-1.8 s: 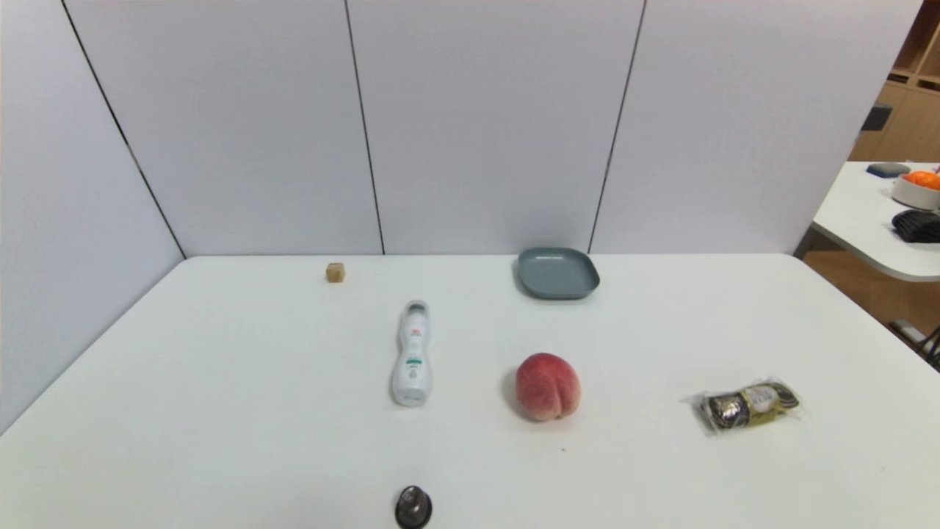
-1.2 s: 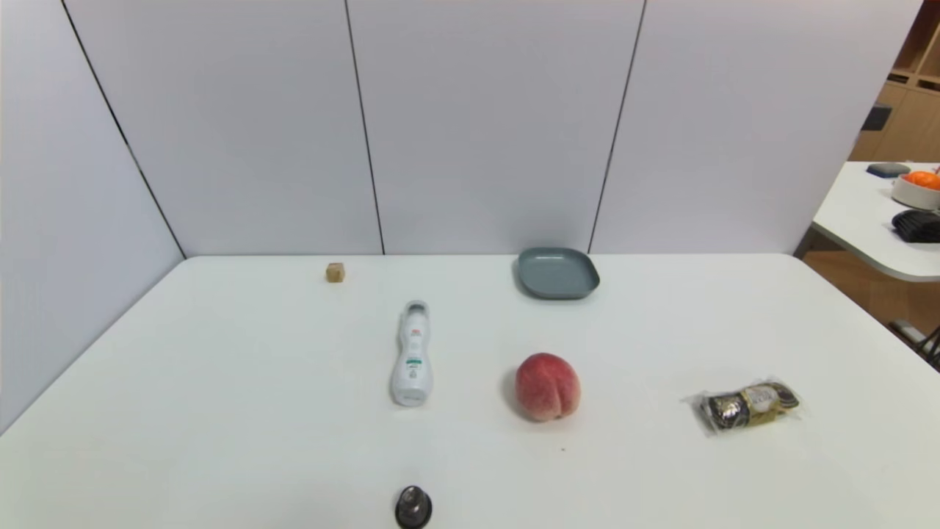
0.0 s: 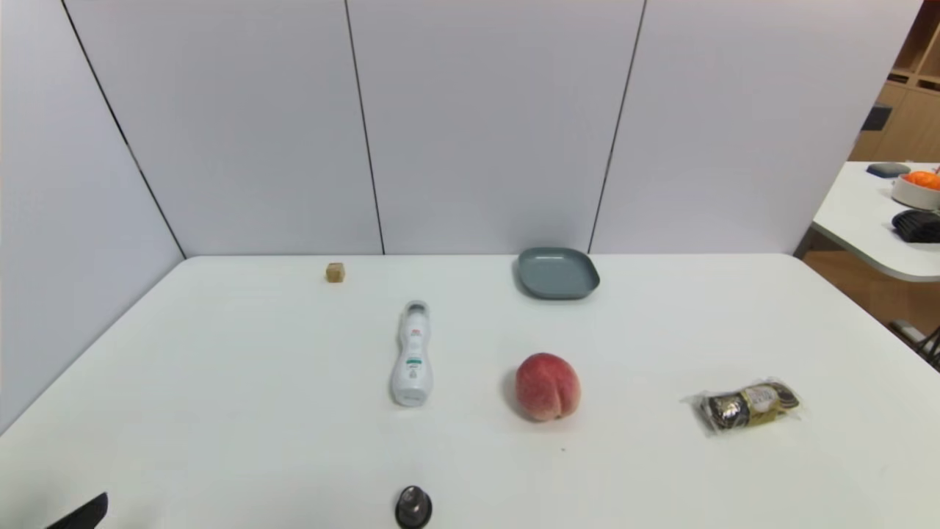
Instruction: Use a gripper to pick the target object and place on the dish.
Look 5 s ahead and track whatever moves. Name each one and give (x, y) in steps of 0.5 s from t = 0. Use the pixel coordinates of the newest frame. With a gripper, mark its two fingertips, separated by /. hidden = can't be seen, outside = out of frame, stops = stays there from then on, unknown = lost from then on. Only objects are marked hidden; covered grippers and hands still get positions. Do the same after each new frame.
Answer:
robot's left gripper: outside/(100, 491) (119, 323)/(204, 347) (236, 272)/(299, 285) (293, 259)/(347, 263) (308, 255)/(358, 259) (312, 263)/(361, 265) (312, 264)/(361, 264) (312, 268)/(361, 268) (317, 270)/(354, 269) (330, 268)/(341, 267) (345, 262)/(356, 263)

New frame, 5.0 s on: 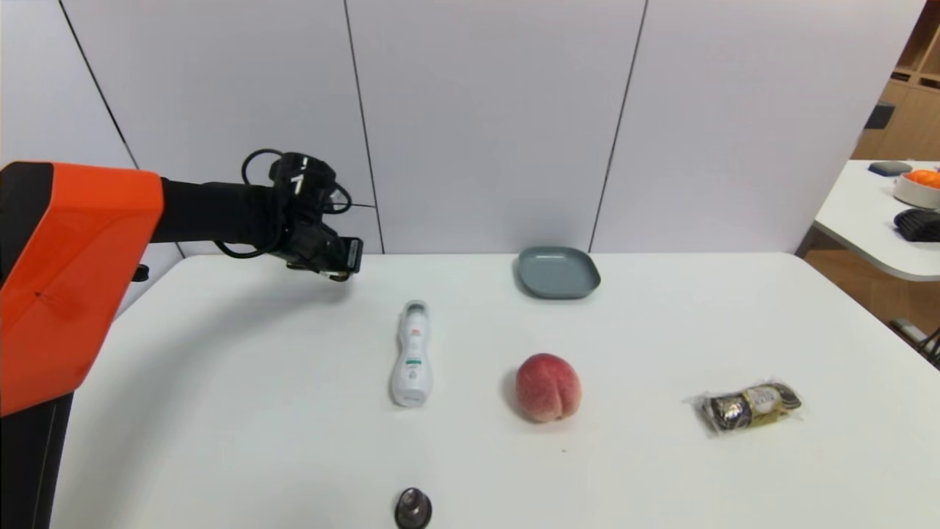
small wooden cube: hidden hidden hidden (549, 248) (546, 267) hidden hidden (538, 275) stops
robot's left gripper: (345, 262)/(356, 263) (425, 238)/(436, 241) (515, 228)/(527, 232) (547, 244)/(558, 247) (545, 262)/(556, 266) (541, 260)/(556, 265) (529, 250)/(566, 262) (485, 227)/(534, 243) (339, 240)/(402, 257) (145, 304)/(230, 324) outside/(86, 435)

